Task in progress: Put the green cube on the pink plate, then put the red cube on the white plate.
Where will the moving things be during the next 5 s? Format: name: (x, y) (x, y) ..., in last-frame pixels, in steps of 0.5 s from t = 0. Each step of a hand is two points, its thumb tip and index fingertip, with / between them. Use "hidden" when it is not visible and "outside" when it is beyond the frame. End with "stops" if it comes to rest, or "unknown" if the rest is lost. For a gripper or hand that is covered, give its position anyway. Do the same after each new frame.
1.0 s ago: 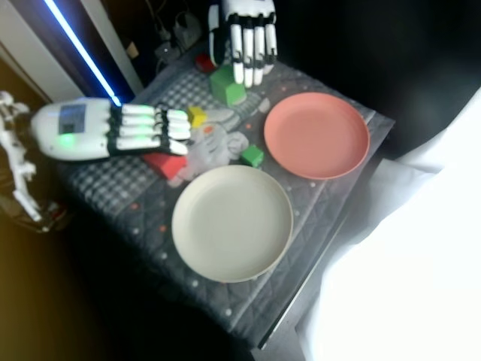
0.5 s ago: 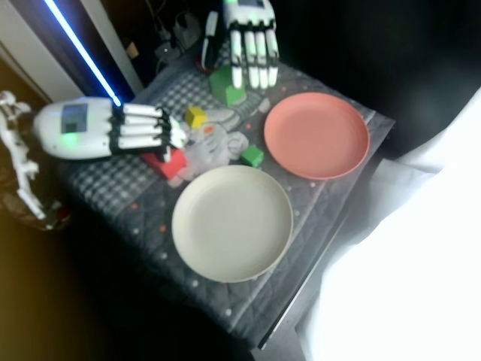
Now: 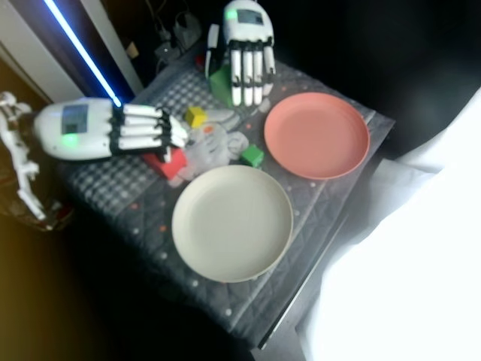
large green cube: (228, 86) (228, 86) (233, 84) (266, 69) (311, 89) (319, 114) (320, 125) stops
left hand: (150, 129)/(180, 127) (150, 129)/(180, 127) (150, 130)/(178, 128) (152, 132)/(179, 129) (154, 132)/(181, 129) (155, 133)/(182, 130) (156, 132)/(186, 129) (160, 132)/(192, 130) (158, 145)/(193, 145) (157, 152)/(186, 155) (178, 163)/(208, 166)
right hand: (207, 77)/(237, 105) (206, 80)/(233, 107) (215, 79)/(234, 97) (245, 69)/(270, 77) (289, 91)/(321, 98) (296, 112)/(326, 127) (272, 104)/(330, 117) (251, 71)/(325, 67) (246, 63)/(309, 49) (250, 62)/(310, 49) (248, 55)/(308, 38)

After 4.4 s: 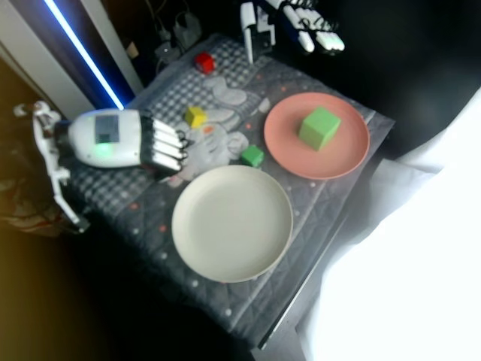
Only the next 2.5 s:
large red cube: hidden hidden (217, 187) (223, 200) (232, 217) (232, 217)
left hand: (153, 150)/(181, 153) (174, 161)/(204, 164) (195, 172)/(226, 175) (208, 179)/(249, 176) (209, 170)/(260, 158) (182, 107)/(219, 88)
right hand: (250, 63)/(310, 51) (249, 57)/(309, 40) (247, 50)/(307, 30) (247, 47)/(306, 26) (247, 47)/(308, 23) (248, 44)/(317, 4)

